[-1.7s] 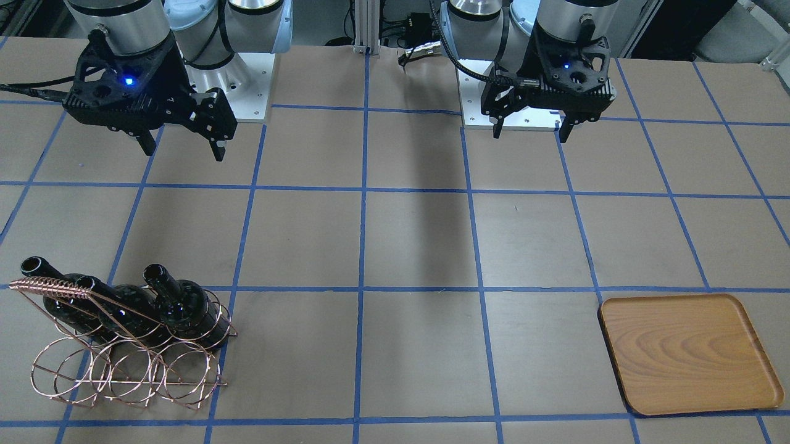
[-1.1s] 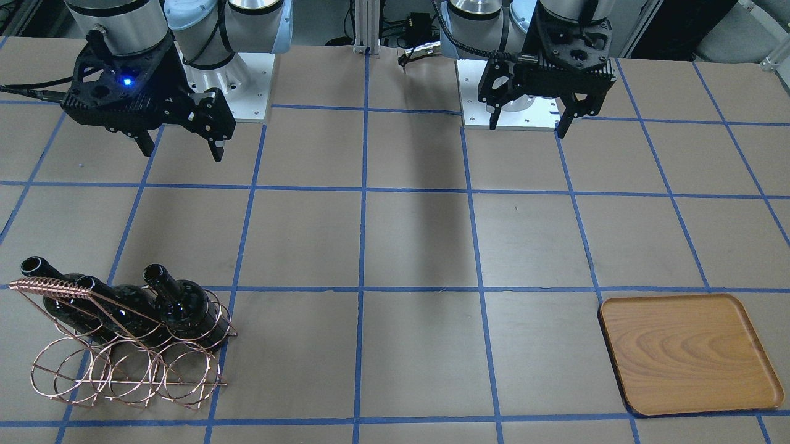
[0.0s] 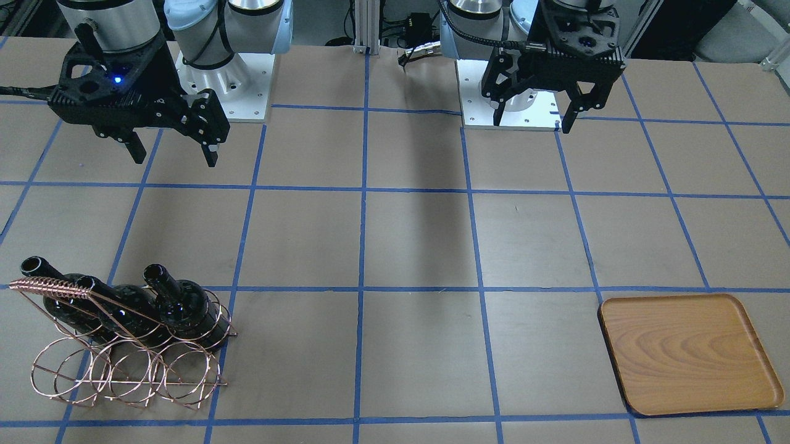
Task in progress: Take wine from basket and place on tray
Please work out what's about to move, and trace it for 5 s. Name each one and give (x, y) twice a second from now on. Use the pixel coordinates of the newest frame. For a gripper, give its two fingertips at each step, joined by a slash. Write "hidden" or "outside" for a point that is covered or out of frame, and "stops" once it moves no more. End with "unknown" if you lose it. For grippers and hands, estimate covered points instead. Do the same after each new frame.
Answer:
robot's left gripper: (555, 132)/(494, 124) (562, 133)/(499, 125) (572, 126)/(507, 120) (576, 120)/(510, 114) (579, 117)/(513, 111) (590, 113)/(524, 108) (602, 117)/(536, 114) (597, 121)/(531, 116) (584, 125)/(521, 119) stops
robot's right gripper: (211, 165)/(146, 162) (203, 176)/(139, 175) (147, 213)/(79, 217) (129, 248)/(58, 256) (125, 268)/(59, 275) (124, 281)/(65, 283) (126, 293)/(71, 294) (121, 297)/(80, 297) (117, 298)/(76, 295) (121, 296)/(81, 292) (122, 296)/(88, 292)

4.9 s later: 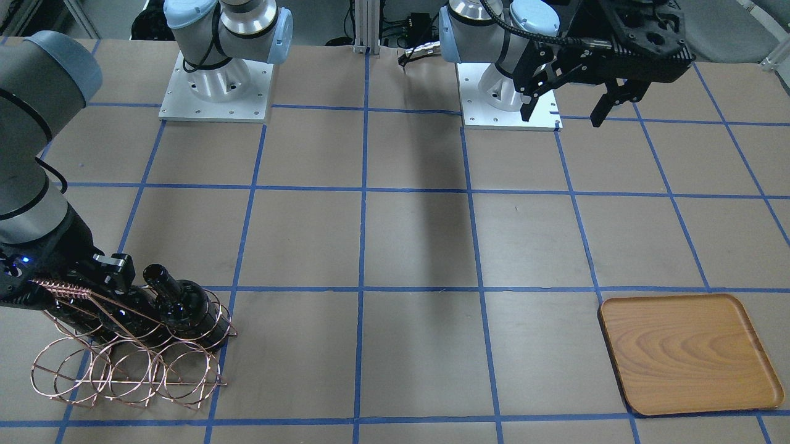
dark wine bottle: (128, 311) (128, 311) (128, 311) (128, 300) (128, 286) (128, 272) (135, 255) (145, 237) (154, 218) (222, 218) (328, 230)
copper wire basket: (126, 344) (126, 344) (126, 344) (130, 339) (134, 333) (139, 326) stops
dark wine bottle: (188, 308) (188, 308) (188, 308) (191, 304) (195, 298) (200, 293) stops
dark wine bottle: (77, 302) (77, 302) (77, 302) (81, 299) (86, 295) stops
robot's right gripper: (123, 296)/(86, 292) (112, 301)/(88, 299) (112, 302)/(87, 299) (113, 299)/(92, 296) (102, 289)/(80, 287) (101, 259)/(76, 258) (100, 239)/(75, 237) (95, 215)/(69, 214) (143, 184)/(118, 184) (238, 185)/(215, 183) (330, 207)/(310, 205)

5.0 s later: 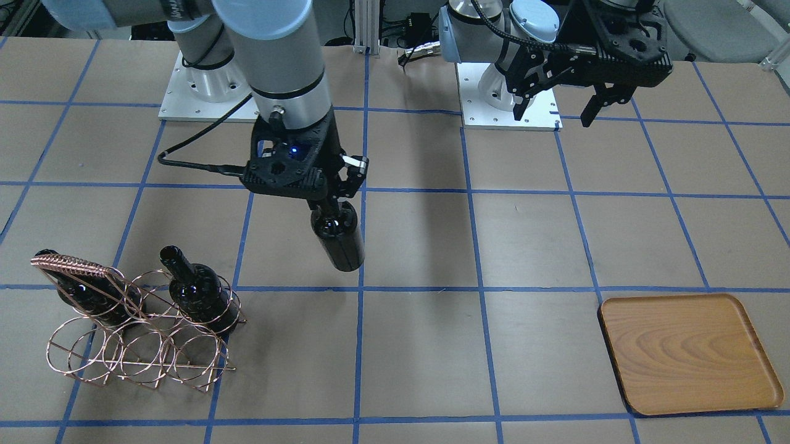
dark wine bottle: (336, 231) (367, 222) (397, 213) (413, 208) stops
robot's left gripper: (574, 125)/(514, 118) (578, 128)/(517, 121) (579, 128)/(518, 122) (579, 128)/(518, 122) (579, 123)/(518, 117) (577, 120)/(516, 117) (542, 123)/(485, 123) (495, 128)/(440, 129) (466, 145)/(414, 146) (451, 162)/(400, 162) (440, 172)/(392, 174)
robot's right gripper: (336, 207)/(315, 205) (390, 205)/(371, 202) (416, 198)/(399, 194) (418, 191)/(401, 187) (427, 190)/(382, 181) (387, 208)/(331, 198) (296, 225)/(230, 218) (266, 226)/(199, 219) (259, 213)/(192, 206) (269, 197)/(204, 200) (236, 182)/(170, 184)

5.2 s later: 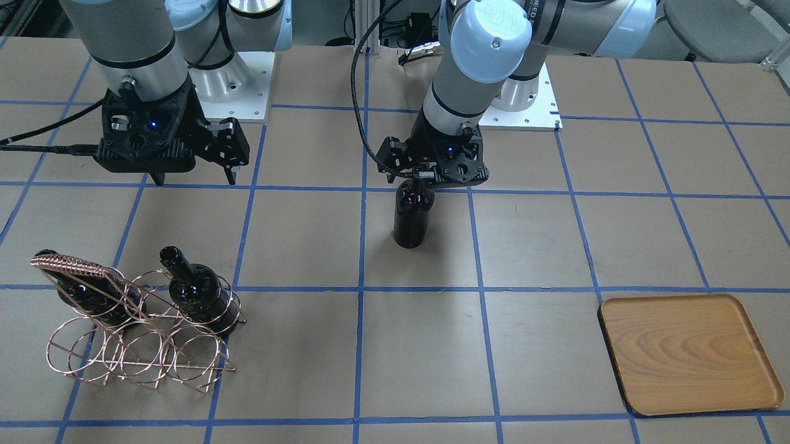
dark wine bottle: (413, 208) (413, 208) (413, 208) (413, 208) (413, 208) (413, 208) (413, 208) (413, 208) (415, 212) (421, 218) (490, 236)
robot's left gripper: (435, 172)/(388, 175) (433, 172)/(388, 175) (436, 175)/(391, 178) (434, 178)/(392, 180) (434, 178)/(393, 180) (434, 176)/(393, 180) (432, 177)/(395, 180) (427, 178)/(399, 180) (420, 179)/(404, 180) (429, 183)/(412, 183) (502, 199)/(483, 199)

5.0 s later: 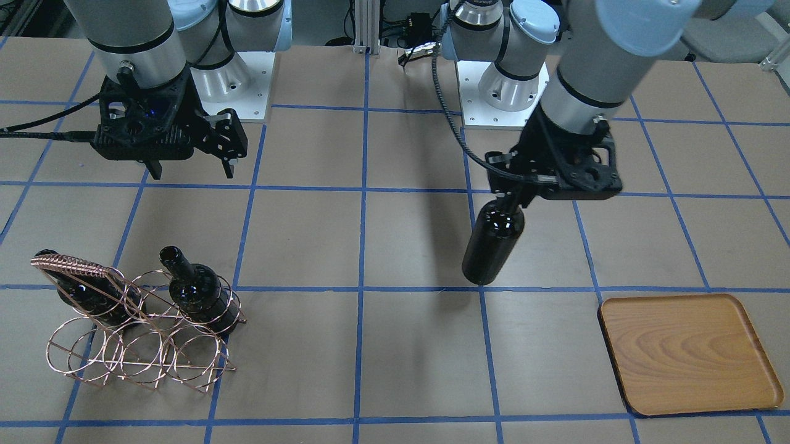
dark wine bottle: (495, 237) (569, 258) (643, 280) (702, 299) (701, 305) (699, 310) stops
robot's left gripper: (512, 201)/(492, 201) (634, 225)/(615, 225) (708, 256)/(690, 258) (737, 278)/(719, 279) (734, 283)/(716, 284) (728, 287)/(710, 288) (744, 283)/(700, 285) (772, 254)/(718, 257) (710, 193)/(646, 192) (578, 154)/(513, 151) (548, 143)/(485, 139)

